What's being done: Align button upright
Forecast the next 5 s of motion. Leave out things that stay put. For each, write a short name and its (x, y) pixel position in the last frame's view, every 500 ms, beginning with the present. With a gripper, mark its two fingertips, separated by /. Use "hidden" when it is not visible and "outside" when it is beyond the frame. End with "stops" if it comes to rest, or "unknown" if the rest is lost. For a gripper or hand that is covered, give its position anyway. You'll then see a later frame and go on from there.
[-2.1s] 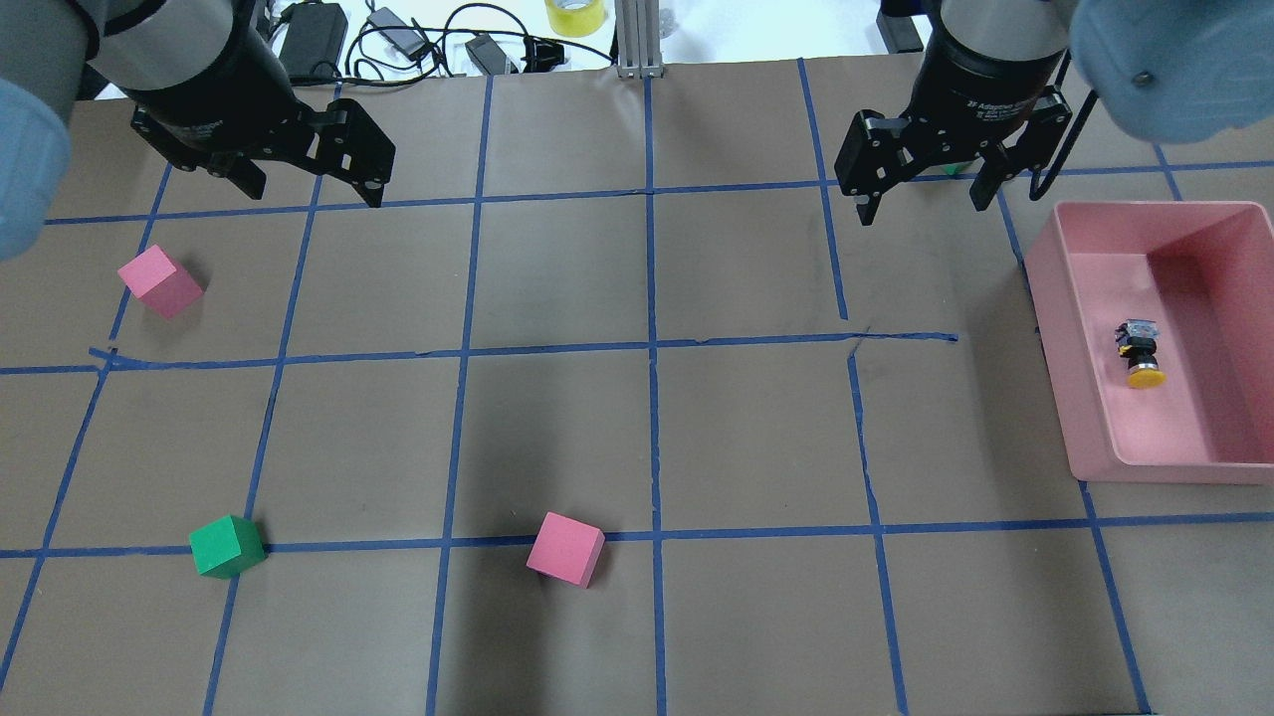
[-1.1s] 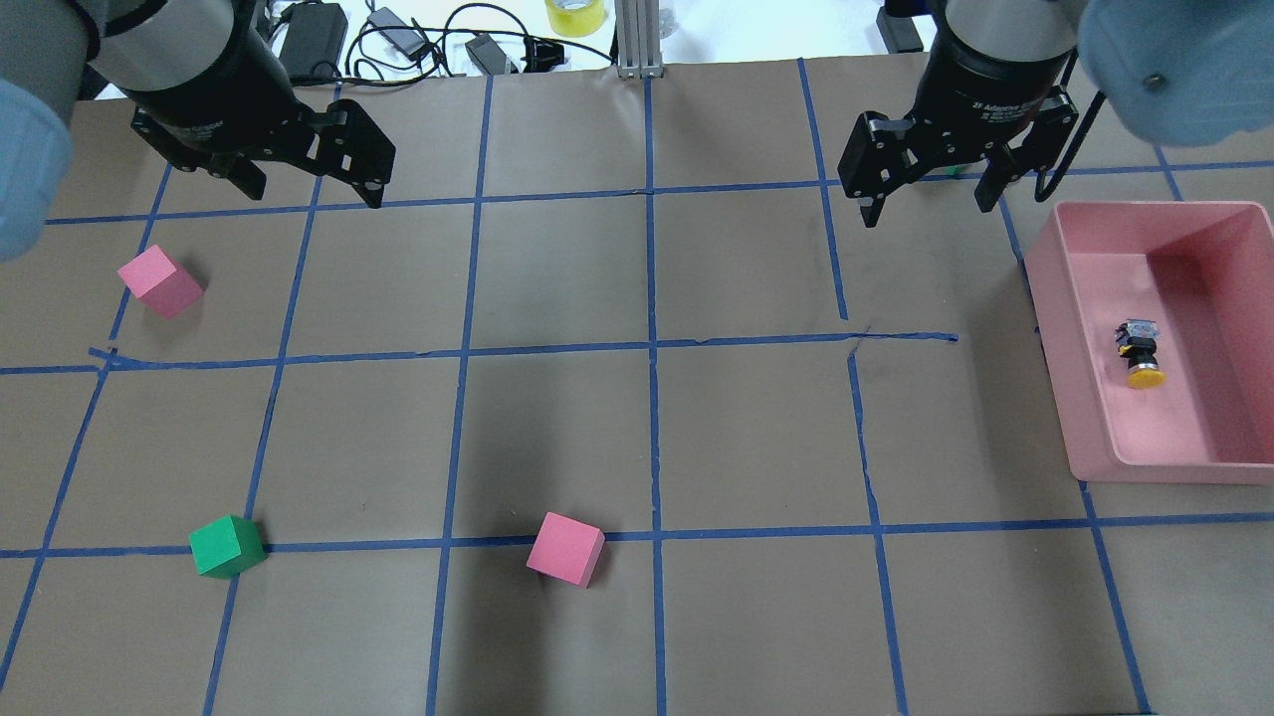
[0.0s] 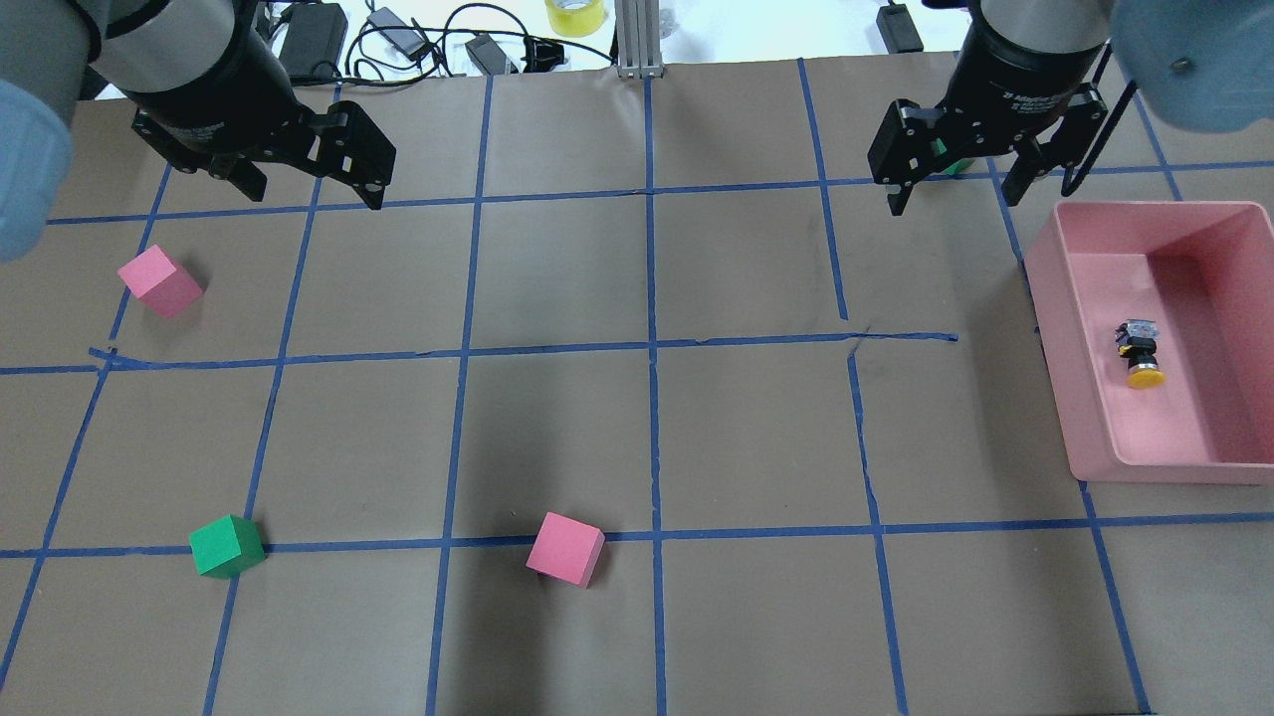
robot's right gripper: (896, 208)/(1001, 198) (946, 198)/(1052, 195) (1010, 193)/(1117, 197) (1080, 194)/(1185, 200) (1153, 197)/(1250, 200) (1195, 214)/outside (1195, 244)/outside (1165, 274)/(1249, 281) (1140, 308)/(1221, 315) (1129, 327)/(1208, 334) (1113, 344)/(1188, 353)

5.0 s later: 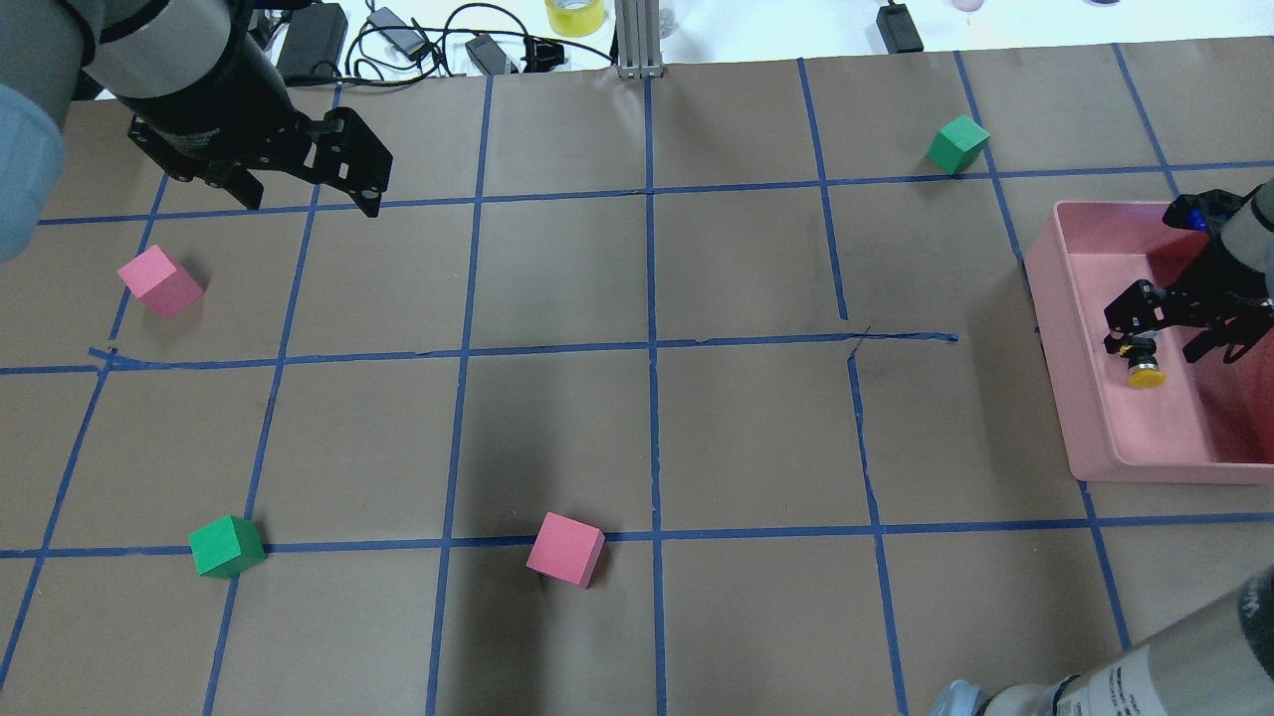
yellow-capped black push button: (1139, 352) (1139, 352) (1149, 343) (1181, 312) (1154, 256) (1008, 207) (797, 194) (717, 210) (660, 228) (632, 254) (624, 267)
robot's left gripper: (263, 202)/(371, 206) (260, 209)/(369, 213) (259, 212)/(368, 216) (258, 211)/(367, 215) (259, 211)/(367, 215) (258, 211)/(367, 214) (256, 210)/(364, 213) (269, 212)/(372, 208) (291, 224)/(390, 220) (309, 234)/(406, 224) (317, 243)/(413, 231)
robot's right gripper: (1114, 343)/(1189, 351) (1101, 356)/(1173, 365) (1119, 364)/(1152, 368) (1161, 326)/(1190, 330) (1175, 261)/(1207, 263) (979, 216)/(1008, 216) (779, 206)/(807, 206) (694, 225)/(719, 225) (633, 246)/(656, 246) (613, 268)/(636, 268) (604, 274)/(649, 274)

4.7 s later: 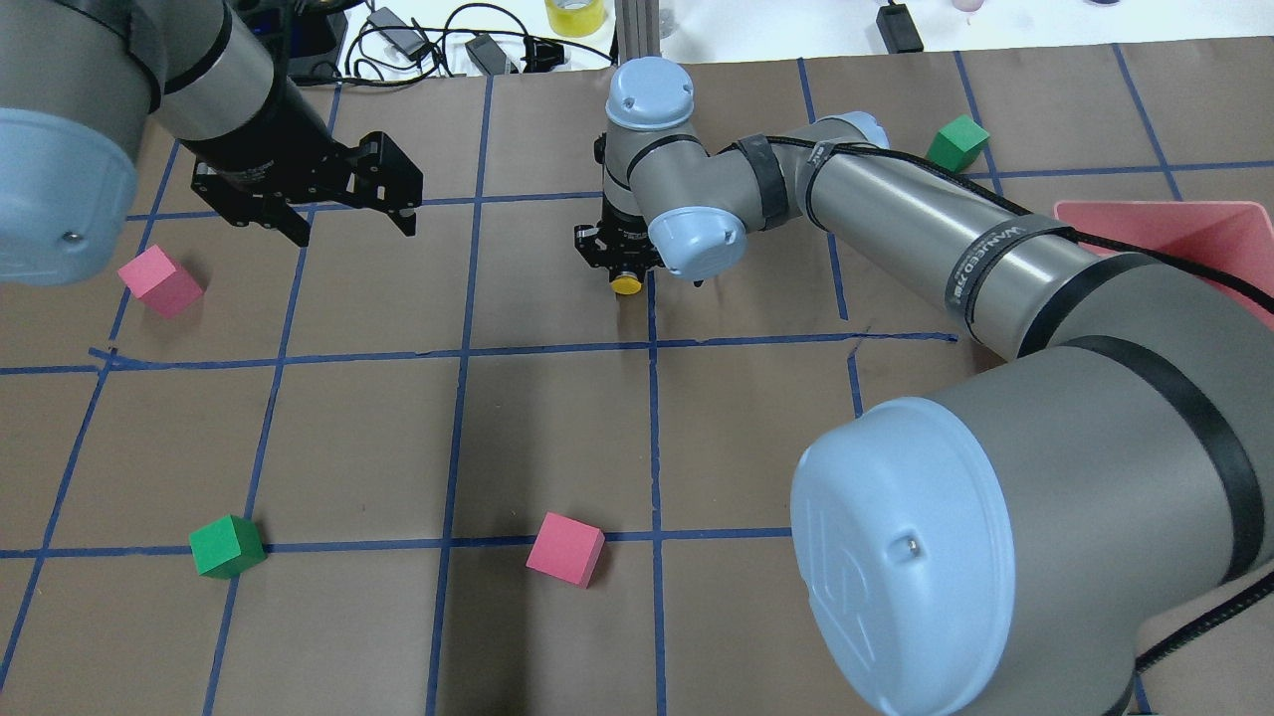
robot's left gripper: (311, 237)/(408, 225) (333, 237)/(427, 227) (419, 248)/(503, 245) (492, 274)/(563, 274) (537, 265)/(604, 257) (573, 260)/(637, 247) (583, 273)/(646, 266) (592, 271)/(638, 268) (606, 251)/(631, 249) (604, 242)/(632, 241) (622, 290)/(650, 283)
robot's right gripper: (615, 276)/(639, 276) (596, 262)/(660, 262) (665, 226)/(739, 221) (843, 191)/(935, 185) (890, 194)/(993, 186) (874, 205)/(977, 196) (873, 215)/(975, 205) (870, 214)/(973, 204) (870, 217)/(972, 206) (871, 224)/(972, 213) (875, 233)/(975, 222)

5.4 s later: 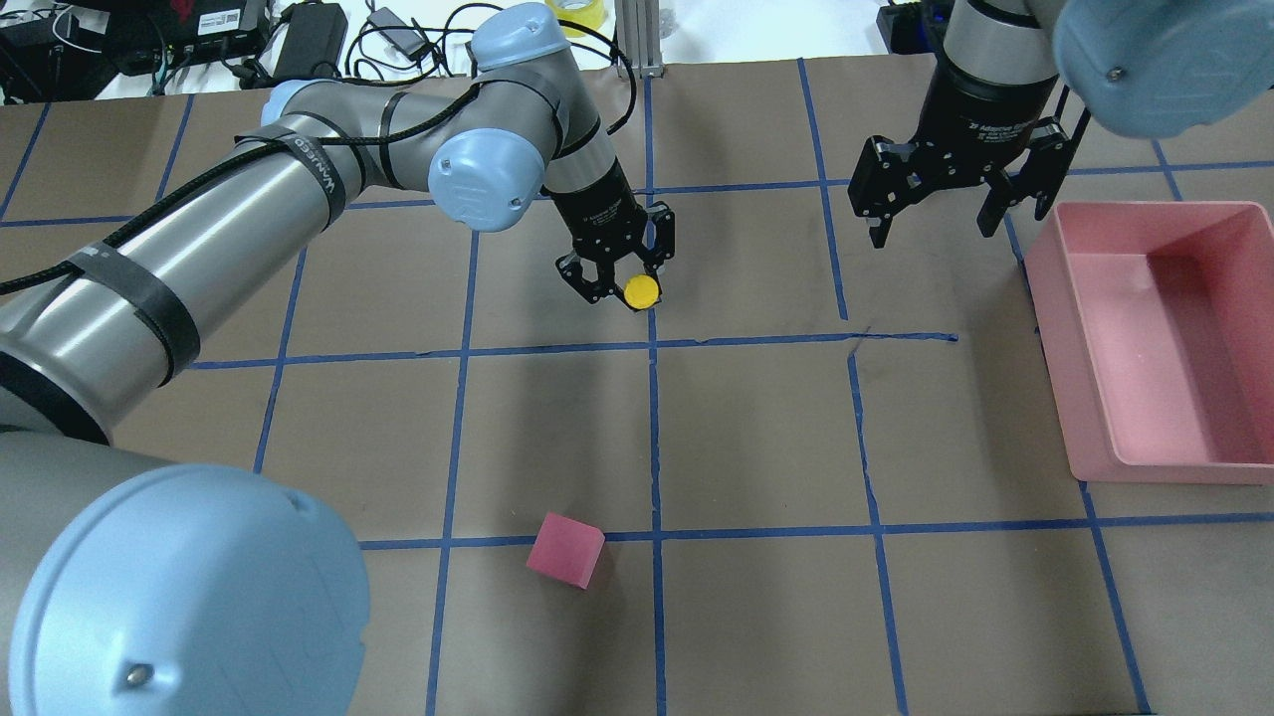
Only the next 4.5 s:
yellow-capped black push button: (641, 292) (643, 306) (642, 319) stops
robot's left gripper: (630, 304)/(654, 290) (636, 317)/(656, 299) (637, 332)/(657, 313) (636, 336)/(658, 315) (582, 317)/(642, 277) (497, 263)/(577, 244) (430, 208)/(527, 204) (369, 190)/(470, 201) (322, 199)/(430, 207) (311, 219)/(423, 217)
robot's right gripper: (879, 240)/(979, 229) (878, 247)/(977, 236) (887, 261)/(986, 249) (887, 273)/(985, 261) (889, 283)/(989, 271) (886, 295)/(984, 283) (890, 293)/(989, 281) (891, 238)/(993, 226) (889, 220)/(991, 208) (884, 214)/(986, 202)

